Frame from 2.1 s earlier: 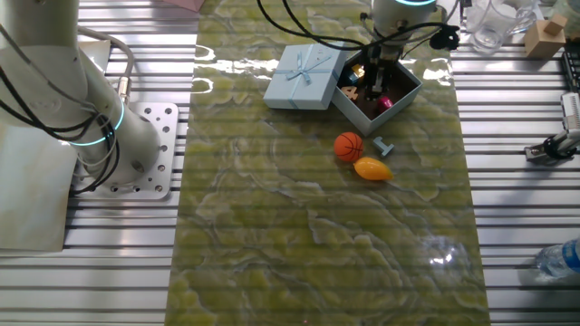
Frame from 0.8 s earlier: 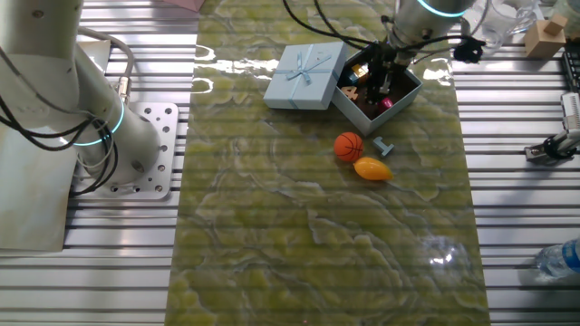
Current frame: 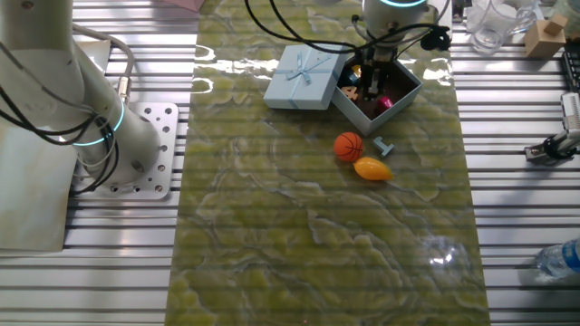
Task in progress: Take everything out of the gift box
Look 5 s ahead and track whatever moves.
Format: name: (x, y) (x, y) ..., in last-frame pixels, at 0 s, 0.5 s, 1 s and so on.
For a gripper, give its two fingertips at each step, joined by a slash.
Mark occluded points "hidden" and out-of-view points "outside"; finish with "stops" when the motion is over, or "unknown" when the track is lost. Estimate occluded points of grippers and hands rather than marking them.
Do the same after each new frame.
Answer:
gripper: (367, 91)/(367, 98) (364, 87)/(363, 101) (363, 88)/(362, 103) (363, 88)/(362, 103) (362, 86)/(361, 101) (357, 85)/(356, 100) stops

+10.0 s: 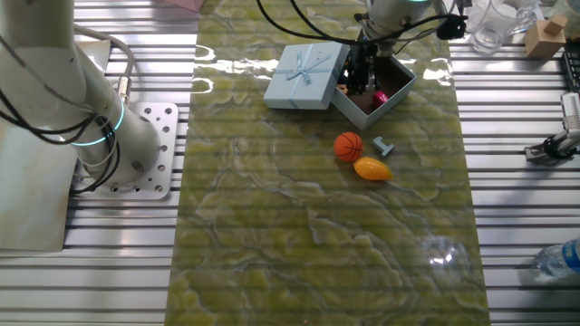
gripper: (351, 91)/(351, 92) (349, 91)/(349, 91) (350, 91)/(350, 91) (349, 91)/(349, 91) (348, 91)/(348, 91) (349, 91)/(349, 91) (349, 91)/(349, 91) (356, 89)/(356, 89) (364, 87)/(364, 87) (364, 84)/(366, 94) (366, 88)/(367, 100)

